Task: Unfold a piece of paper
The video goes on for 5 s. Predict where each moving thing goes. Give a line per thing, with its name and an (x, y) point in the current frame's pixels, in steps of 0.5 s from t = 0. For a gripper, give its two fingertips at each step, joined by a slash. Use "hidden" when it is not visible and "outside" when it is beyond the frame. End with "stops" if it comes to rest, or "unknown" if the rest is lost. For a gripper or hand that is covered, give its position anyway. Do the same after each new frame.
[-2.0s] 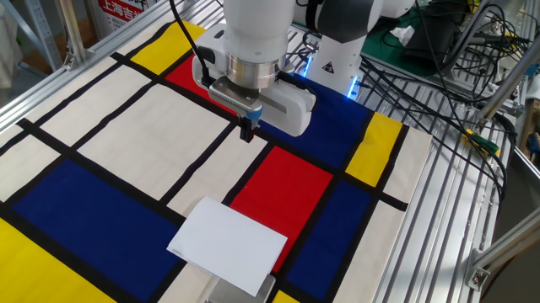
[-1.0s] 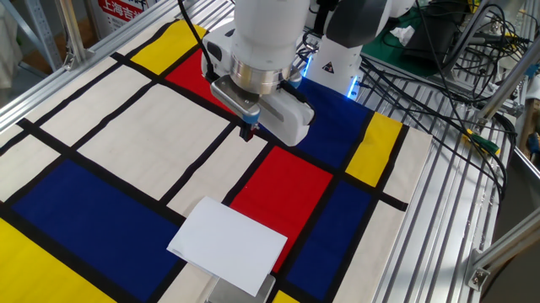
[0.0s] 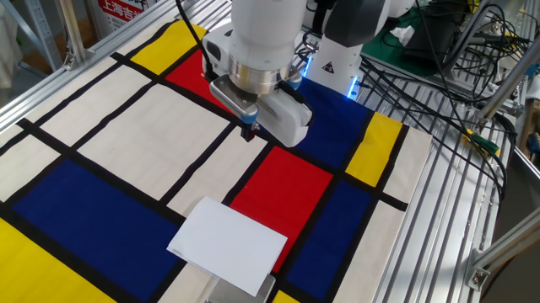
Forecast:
gripper: (247, 138)/(247, 138) (248, 141)/(248, 141) (247, 142)/(247, 142) (247, 144)/(247, 144) (249, 145)/(249, 145) (250, 145)/(250, 145) (257, 145)/(257, 145) stops

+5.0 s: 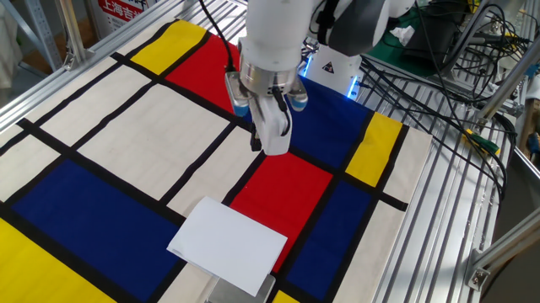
gripper: (255, 148)/(255, 148) (255, 151)/(255, 151) (245, 168)/(245, 168) (234, 184)/(234, 184) (221, 196)/(221, 196) (217, 197)/(217, 197) (218, 197)/(218, 197) (214, 203)/(214, 203) (204, 222)/(204, 222) (199, 232)/(199, 232) (204, 233)/(204, 233)

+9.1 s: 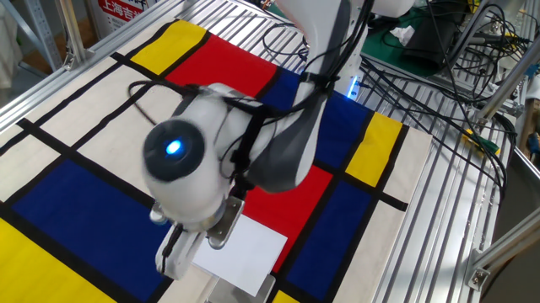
gripper: (209, 234)/(209, 234) (212, 232)/(212, 232) (211, 237)/(211, 237) (210, 244)/(210, 244) (208, 250)/(208, 250) (208, 250)/(208, 250) (208, 250)/(208, 250) (216, 234)/(199, 274) (216, 246)/(196, 283) (217, 243)/(195, 279) (218, 238)/(197, 275)

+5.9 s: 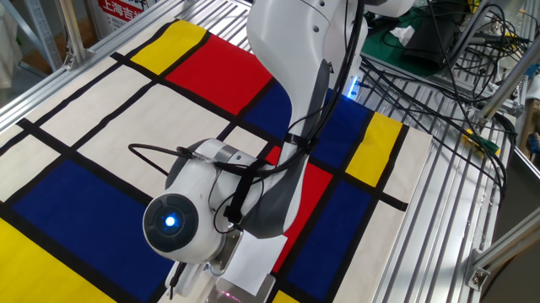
gripper: (224, 227)/(206, 263) (224, 227)/(206, 263) (217, 233)/(197, 271) (219, 232)/(200, 270) stops

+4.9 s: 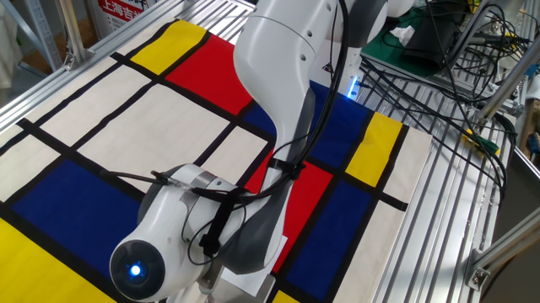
gripper: (219, 229)/(203, 267) (211, 227)/(194, 265) (196, 224)/(175, 260) (195, 218)/(172, 253) (196, 218)/(173, 252) (189, 221)/(168, 257) (191, 220)/(170, 255) (196, 214)/(175, 249) (195, 211)/(174, 246) (194, 208)/(175, 243) (197, 202)/(178, 237)

